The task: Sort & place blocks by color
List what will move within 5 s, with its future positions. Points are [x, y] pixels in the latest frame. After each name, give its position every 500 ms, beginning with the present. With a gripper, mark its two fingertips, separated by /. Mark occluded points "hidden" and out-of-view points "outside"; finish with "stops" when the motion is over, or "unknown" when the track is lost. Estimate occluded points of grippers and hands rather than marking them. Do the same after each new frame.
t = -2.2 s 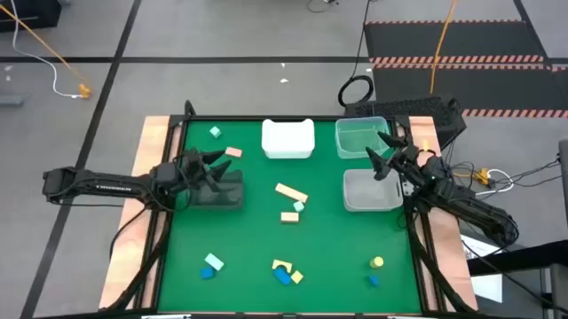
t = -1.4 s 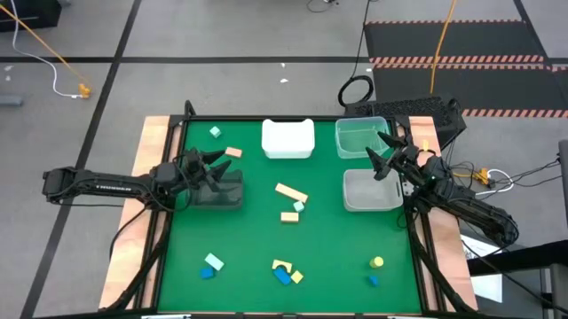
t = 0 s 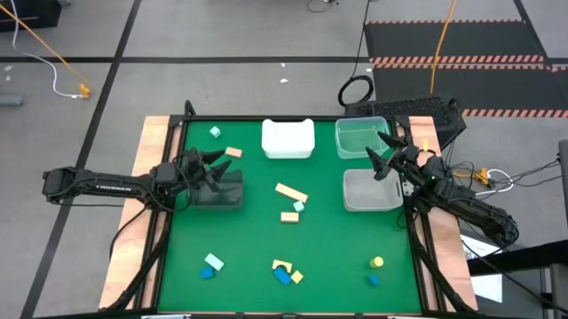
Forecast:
robot's right gripper: [366, 148]/[377, 134] [367, 147]/[377, 134] [374, 140]/[369, 141] [366, 143]/[365, 148] [366, 144]/[362, 151] [371, 146]/[364, 147] [375, 140]/[367, 135] [342, 161]/[338, 157] [342, 235]/[345, 232] [380, 273]/[390, 263] [374, 263]/[381, 248]

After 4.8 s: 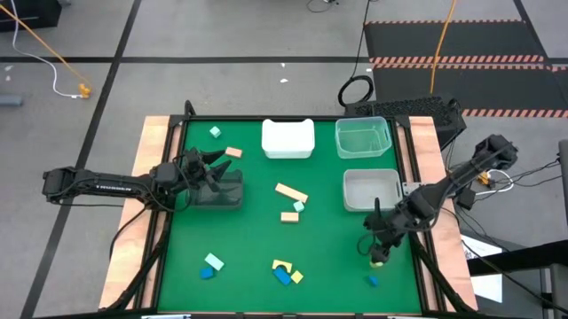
yellow cylinder block: [376, 262] [376, 263] [374, 263] [373, 262] [366, 254] [348, 205] [350, 151] hidden hidden [367, 147] hidden
robot's right gripper: [373, 263]/[382, 250] [375, 265]/[375, 245] [374, 269]/[371, 248] [372, 268]/[371, 259] [366, 265]/[366, 259] [339, 207]/[341, 202] [348, 143]/[353, 141] [360, 130]/[366, 130] [360, 130]/[369, 130] [351, 131]/[362, 130] [345, 122]/[349, 118]

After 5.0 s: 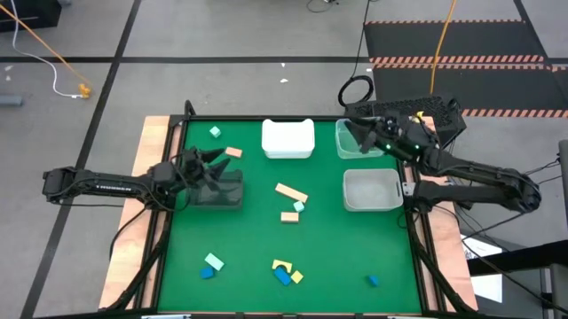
short pink block: [289, 217] [289, 217] [289, 217] [289, 217] [289, 217] [289, 217] [289, 217] [289, 217] [289, 216] [289, 211] [327, 188]
robot's left gripper: [225, 150]/[230, 159] [221, 145]/[220, 152] [218, 145]/[214, 153] [235, 159]/[233, 169] [250, 180]/[248, 192] [249, 188]/[244, 198] [245, 198]/[239, 209] stops
robot's right gripper: [345, 122]/[349, 118] [329, 138]/[331, 135] [318, 182]/[316, 179] [306, 211]/[308, 201] [303, 228]/[305, 212] [288, 233]/[289, 218] [285, 222]/[287, 210] [286, 222]/[287, 210] [286, 221]/[287, 213] [285, 215]/[286, 209] [324, 193]/[328, 188]

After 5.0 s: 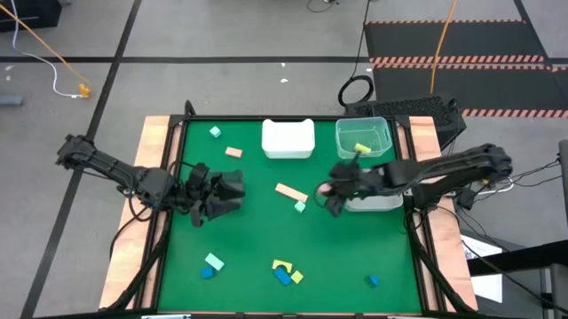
short pink block: [327, 188] hidden hidden [359, 188] stops
robot's left gripper: [246, 195]/[241, 205] [249, 181]/[249, 192] [235, 157]/[243, 166] [211, 138]/[223, 143] [214, 131]/[226, 134] [215, 135]/[226, 137] [210, 128]/[222, 130] [212, 130]/[224, 130] [214, 134]/[226, 133] [208, 134]/[220, 133] [208, 136]/[221, 134]
robot's right gripper: [324, 193]/[328, 188] [365, 188]/[371, 185] [361, 193]/[376, 186] [342, 183]/[356, 181] [322, 177]/[335, 175] [314, 178]/[327, 174] [312, 177]/[325, 173] [313, 177]/[325, 172] [314, 172]/[326, 166] [318, 159]/[330, 151] [321, 154]/[332, 145]

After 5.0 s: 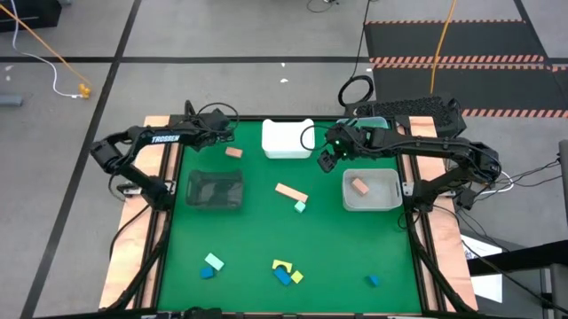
robot's left gripper: [208, 136]/[221, 134] [211, 140]/[221, 140] [218, 139]/[220, 139] [210, 132]/[220, 129] [207, 130]/[219, 126] [209, 130]/[221, 127] [212, 132]/[221, 130] [220, 132]/[228, 131] [239, 127]/[247, 129] [229, 176]/[236, 180] [211, 184]/[222, 189]
robot's right gripper: [321, 154]/[332, 145] [321, 154]/[332, 145] [320, 154]/[331, 145] [320, 154]/[331, 144] [317, 152]/[328, 142] [317, 152]/[327, 141] [317, 152]/[327, 141] [317, 152]/[327, 141] [310, 146]/[320, 136] [304, 152]/[313, 142] [305, 177]/[312, 166]

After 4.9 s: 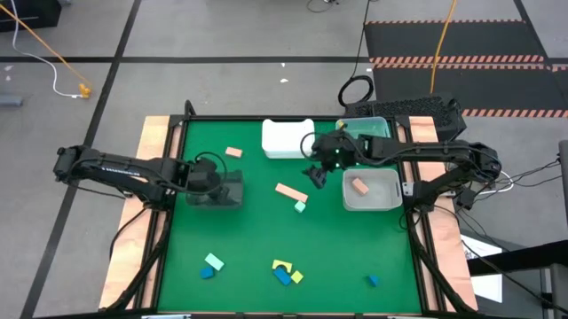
small blue block: [373, 281] [373, 281] [373, 281] [373, 281] hidden hidden hidden [354, 250] [324, 181] [309, 138] [305, 131]
robot's left gripper: [213, 184]/[222, 189] [209, 183]/[219, 190] [209, 182]/[220, 189] [220, 180]/[230, 186] [226, 179]/[236, 184] [226, 179]/[236, 184] [226, 179]/[236, 183] [239, 175]/[248, 180] [259, 149]/[263, 158] [253, 127]/[259, 134] [248, 123]/[255, 129]
robot's right gripper: [302, 171]/[309, 160] [322, 219]/[331, 211] [352, 265]/[367, 259] [365, 275]/[378, 267] [364, 278]/[375, 270] [371, 281]/[375, 270] [373, 279]/[374, 275] [347, 251]/[348, 248] [313, 180]/[315, 177] [300, 133]/[303, 131] [298, 129]/[301, 127]

